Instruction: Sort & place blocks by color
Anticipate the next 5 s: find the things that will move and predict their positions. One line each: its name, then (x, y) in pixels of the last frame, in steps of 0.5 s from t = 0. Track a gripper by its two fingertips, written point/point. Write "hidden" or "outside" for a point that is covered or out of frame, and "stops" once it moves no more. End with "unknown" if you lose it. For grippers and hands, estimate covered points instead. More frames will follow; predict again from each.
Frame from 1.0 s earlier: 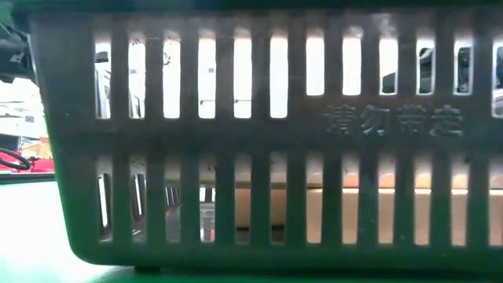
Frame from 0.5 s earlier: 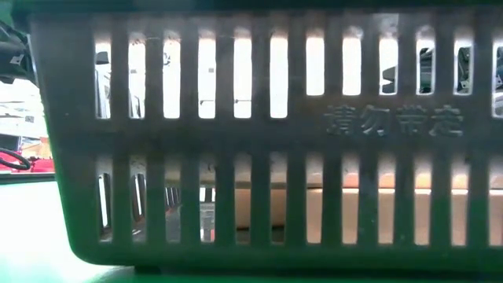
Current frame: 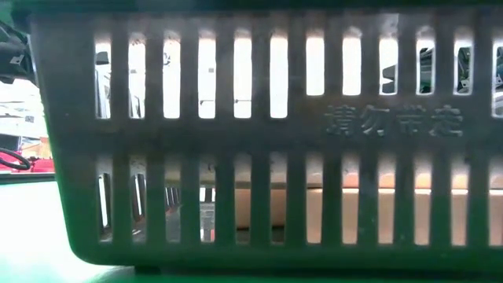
left gripper: (119, 57)/(115, 60) (118, 33)/(113, 39) outside outside outside outside outside outside outside outside outside
right gripper: (382, 72)/(382, 88) (381, 50)/(378, 70) (379, 11)/(376, 33) outside outside outside outside outside outside outside outside

